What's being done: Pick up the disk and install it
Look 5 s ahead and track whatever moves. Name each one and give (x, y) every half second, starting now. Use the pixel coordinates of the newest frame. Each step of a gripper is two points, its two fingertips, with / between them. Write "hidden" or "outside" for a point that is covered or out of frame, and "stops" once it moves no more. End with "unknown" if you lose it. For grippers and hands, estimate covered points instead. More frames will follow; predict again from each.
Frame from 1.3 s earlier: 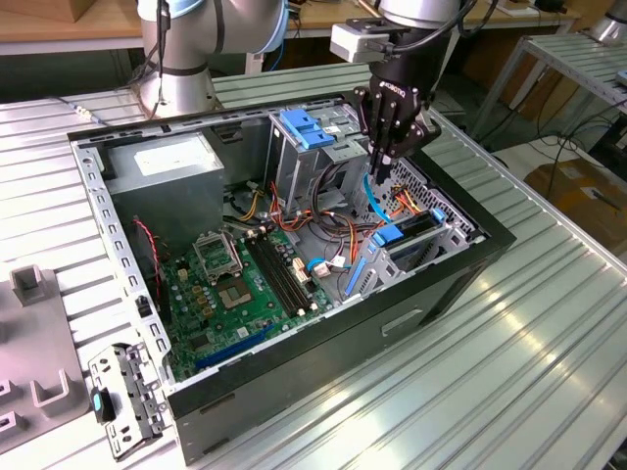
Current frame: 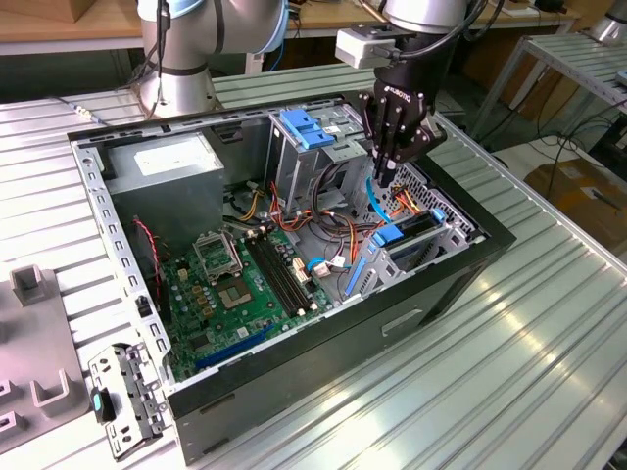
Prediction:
gripper: (383, 177)/(386, 179) (383, 177)/(386, 179) (383, 177)/(386, 179) (383, 177)/(387, 179) (384, 177)/(387, 179) (384, 177)/(387, 179) (390, 182)/(393, 185) (394, 186)/(397, 189) (394, 186)/(397, 188) (394, 186)/(397, 188) (399, 184)/(402, 186)

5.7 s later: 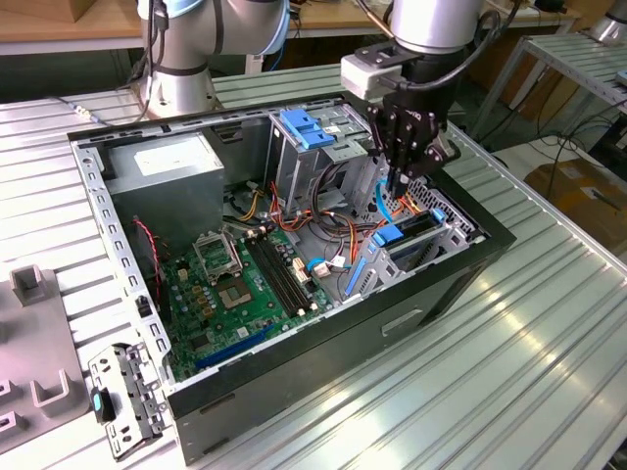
gripper: (396, 187)/(399, 190) (404, 198)/(408, 201) (408, 202)/(412, 205) (408, 206)/(411, 209) (410, 209)/(413, 213) stops

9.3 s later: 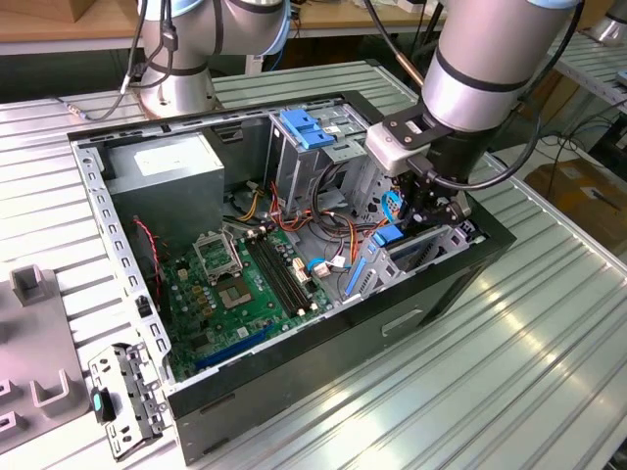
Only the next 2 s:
gripper: (408, 216)/(411, 219) (411, 205)/(418, 213) (417, 208)/(417, 209) (418, 210)/(419, 210) (421, 212)/(421, 212)

